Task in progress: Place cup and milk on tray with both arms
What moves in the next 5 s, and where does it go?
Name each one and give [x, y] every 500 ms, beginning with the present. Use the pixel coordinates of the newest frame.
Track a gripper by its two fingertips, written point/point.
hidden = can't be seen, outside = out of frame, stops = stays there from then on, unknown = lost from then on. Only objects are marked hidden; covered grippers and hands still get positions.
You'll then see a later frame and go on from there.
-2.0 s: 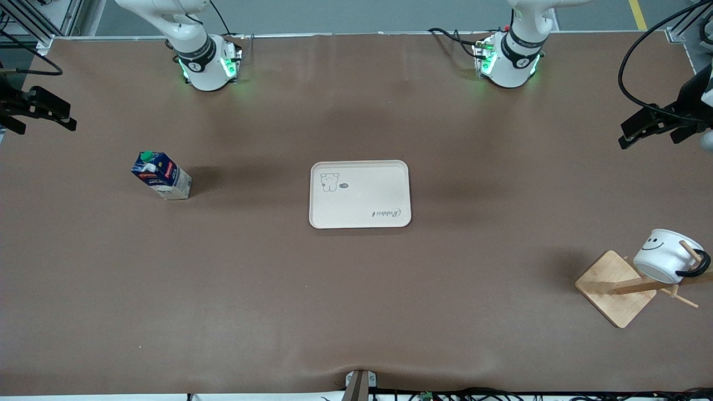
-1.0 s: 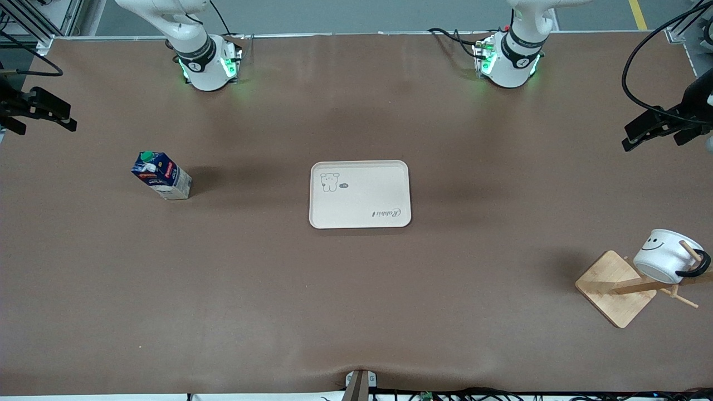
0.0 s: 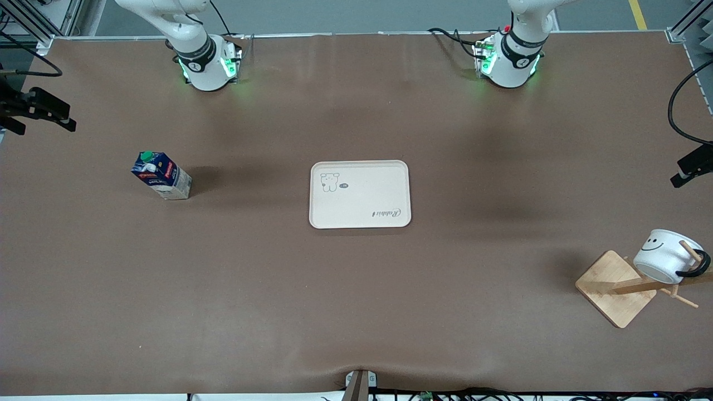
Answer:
white cup with black handle: [668, 256] [668, 256] [668, 256] [670, 257] [671, 258] [672, 258] [670, 258] [667, 257] [661, 250] [648, 238] [629, 229]
robot's left gripper: [675, 185]/outside [672, 197]/[710, 202] [667, 215]/[701, 222] [659, 230]/[688, 236] [658, 239]/[680, 244] [657, 244]/[668, 246] [655, 247]/[659, 248] [652, 249]/[655, 249] [648, 241]/[651, 242] [636, 227]/[639, 227] [615, 217]/[617, 217]
robot's right gripper: [26, 130]/[73, 127] [26, 130]/[73, 127] [26, 131]/[73, 128] [26, 131]/[73, 128] [30, 136]/[76, 133] [31, 147]/[76, 144] [26, 151]/[72, 149] [35, 158]/[80, 156] [35, 159]/[79, 157] [37, 165]/[80, 162] [36, 173]/[78, 172]

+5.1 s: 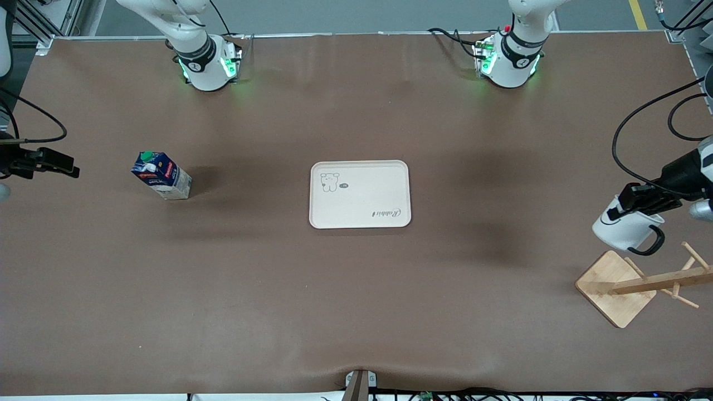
blue and white milk carton: [163, 176] [163, 176] [163, 176] [163, 176] [163, 176] [163, 176] [160, 174] [156, 171] [151, 166] [154, 162] [172, 164]
white cup with black handle: [626, 227] [594, 227] [556, 228] [506, 229] [467, 219] hidden hidden hidden hidden hidden hidden
robot's left gripper: [611, 217]/[613, 217] [578, 213]/[581, 213] [539, 216]/[542, 216] [492, 218]/[495, 217] [455, 209]/[458, 208] [422, 204]/[425, 203] [397, 193]/[400, 193] [380, 180]/[383, 180] [375, 175]/[378, 174] [370, 177]/[381, 175] [366, 186]/[395, 178]
robot's right gripper: [33, 174]/[76, 173] [53, 182]/[89, 183] [59, 185]/[92, 187] [72, 176]/[104, 184] [98, 181]/[129, 185] [122, 164]/[152, 167] [131, 164]/[160, 167] [138, 159]/[156, 160] [118, 152]/[133, 153] [118, 149]/[135, 148] [127, 150]/[145, 150]

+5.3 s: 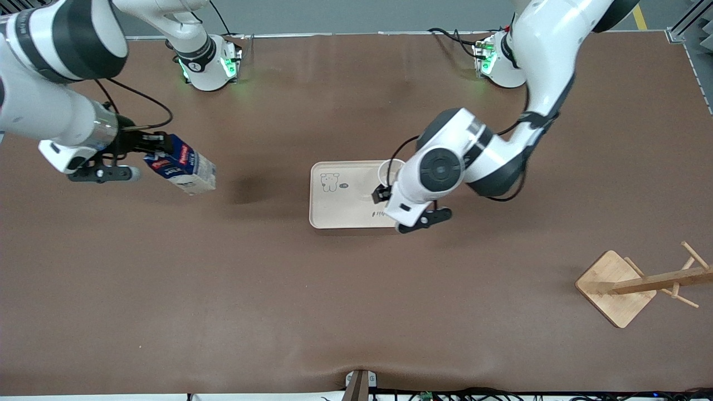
blue and white milk carton: [182, 165] [252, 173] [305, 179] [323, 180] [329, 180] stops
robot's left gripper: [384, 195]/[415, 186] [453, 215]/[487, 204] [494, 225]/[533, 214] [553, 222]/[596, 215] [579, 216]/[624, 209] [588, 210]/[635, 202] [607, 193]/[657, 184] [625, 158]/[676, 153] [621, 138]/[671, 133] [619, 133]/[669, 128] [616, 134]/[665, 129]
robot's right gripper: [154, 150]/[172, 149] [236, 151]/[254, 151] [295, 163]/[311, 165] [309, 166]/[325, 167] [310, 167]/[331, 169] [310, 163]/[342, 167] [294, 156]/[328, 162] [183, 153]/[222, 165] [91, 157]/[137, 164] [62, 147]/[106, 147] [23, 129]/[72, 130]

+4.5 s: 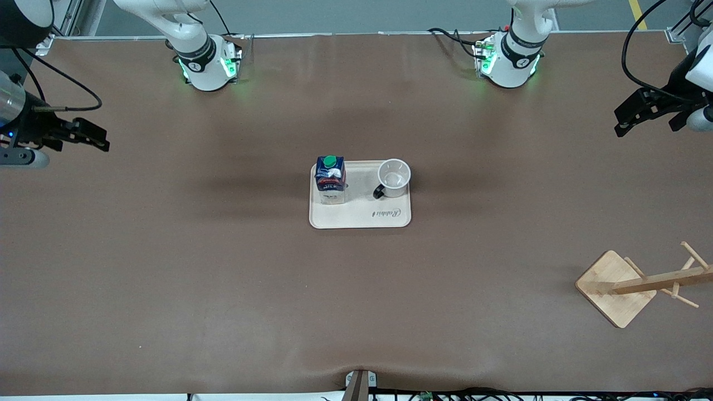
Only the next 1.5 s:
robot's left gripper: [619, 133]/[669, 128] [616, 134]/[665, 129] [611, 135]/[659, 130] [604, 136]/[651, 131]
robot's right gripper: [62, 147]/[106, 147] [23, 129]/[72, 130] [14, 129]/[63, 131] [15, 129]/[64, 131]

